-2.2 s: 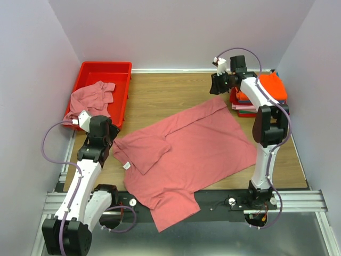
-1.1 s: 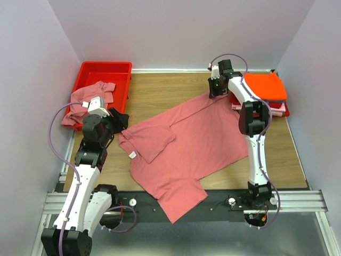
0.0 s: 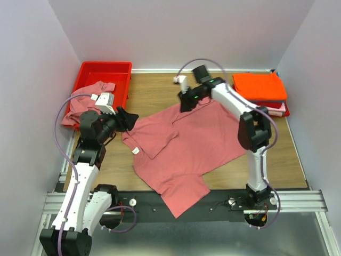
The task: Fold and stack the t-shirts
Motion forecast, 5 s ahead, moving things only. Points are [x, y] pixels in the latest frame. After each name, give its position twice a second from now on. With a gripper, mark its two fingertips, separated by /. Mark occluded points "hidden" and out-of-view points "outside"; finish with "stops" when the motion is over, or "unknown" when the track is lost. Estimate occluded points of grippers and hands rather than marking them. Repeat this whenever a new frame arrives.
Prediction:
salmon pink t-shirt: [191, 143] [191, 143] [190, 142] [190, 135] [188, 132] [188, 132] [188, 132] [186, 132] [182, 131] stops
robot's left gripper: [129, 114]/[139, 115] [106, 102]/[119, 103] [105, 103]/[117, 104] [107, 102]/[119, 102] [119, 102]/[131, 103] [150, 103]/[158, 102] [149, 104]/[156, 104] [138, 108]/[144, 107] [133, 109]/[139, 108] [137, 98]/[146, 98] [118, 85]/[135, 87]
robot's right gripper: [180, 112]/[181, 109] [144, 127]/[145, 124] [144, 122]/[146, 121] [158, 103]/[160, 102] [153, 103]/[158, 101] [196, 96]/[202, 91] [207, 112]/[212, 107] [209, 112]/[214, 107] [209, 106]/[214, 102] [210, 105]/[216, 101] [213, 121]/[222, 111]

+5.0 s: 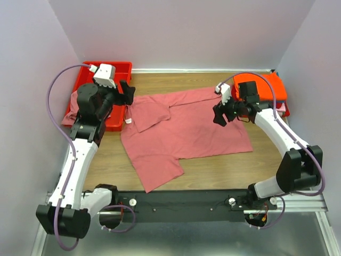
robot's left gripper: [118, 85]/[135, 87] [123, 96]/[139, 101] [124, 105]/[141, 109] [129, 114]/[144, 117] [129, 117]/[144, 119] [129, 117]/[144, 120] [129, 117]/[144, 120] [129, 118]/[144, 121] [132, 123]/[146, 125] [142, 157]/[155, 155] [145, 163]/[158, 161]
robot's right gripper: [213, 121]/[222, 111] [215, 141]/[222, 126] [213, 152]/[214, 137] [214, 156]/[215, 140] stops

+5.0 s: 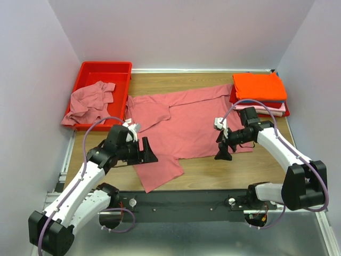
robot's left gripper: [145, 162]/[158, 160] [150, 124]/[164, 131] [150, 122]/[163, 132] [145, 110]/[160, 126] [140, 132]/[145, 153] [147, 157]/[143, 172] [156, 141]/[157, 154] [158, 124]/[169, 132] [151, 166]/[157, 165] [150, 180]/[158, 176] [148, 192]/[155, 188]

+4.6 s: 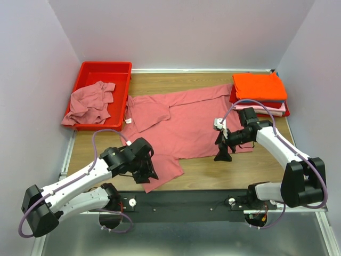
robot's left gripper: [149, 183]/[158, 179] [148, 192]/[155, 189] [145, 193]/[154, 188] [146, 193]/[153, 189] [151, 188]/[152, 188] [154, 184]/[154, 184] [157, 182]/[157, 182] stops
robot's right gripper: [214, 159]/[215, 144] [215, 158]/[216, 143] [215, 158]/[216, 143] [215, 158]/[216, 142] [215, 158]/[216, 142] [240, 145]/[251, 135] [248, 147]/[257, 145] [249, 147]/[252, 147] [248, 150]/[251, 149] [249, 151]/[249, 151] [254, 152]/[254, 152]

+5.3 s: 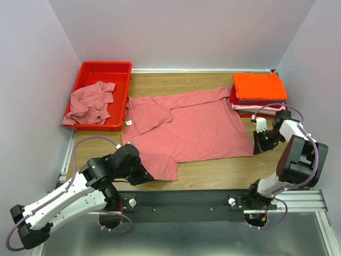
salmon pink t-shirt: [183, 132] [183, 134] [183, 132] [184, 125] [184, 123] [184, 121] stops
robot's left gripper: [153, 179]/[153, 179] [152, 177]/[152, 177] [155, 160]/[155, 160] [146, 133]/[146, 133] [144, 125]/[144, 125] [139, 120]/[139, 120] [139, 119]/[139, 119] [139, 114]/[139, 114] [140, 112]/[140, 112] [141, 109]/[141, 108] [137, 96]/[143, 92]
robot's right gripper: [254, 153]/[254, 153] [255, 156]/[255, 156] [252, 140]/[252, 140] [248, 130]/[248, 130] [245, 125]/[245, 125] [244, 117]/[244, 117] [240, 116]/[240, 116] [241, 115]/[241, 115] [241, 115]/[241, 115] [240, 116]/[243, 116] [232, 118]/[238, 114]

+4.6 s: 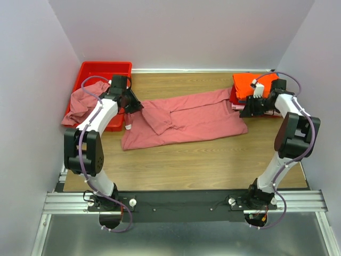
robot's left gripper: [140, 109]/[143, 106] [134, 91]/[143, 87] [86, 100]/[107, 95] [84, 112]/[105, 106] [84, 113]/[105, 107] [85, 113]/[107, 106] [101, 114]/[120, 108] [106, 119]/[123, 111] [91, 130]/[103, 115] [83, 128]/[98, 114] [93, 119]/[111, 111]
robot's right gripper: [240, 116]/[244, 115] [218, 124]/[222, 117] [156, 134]/[157, 123] [157, 133]/[158, 128] [161, 114]/[161, 113] [172, 110]/[182, 96] [193, 143]/[193, 126] [201, 145]/[203, 131] [153, 152]/[151, 137] [145, 120]/[150, 109] [156, 102]/[164, 97]

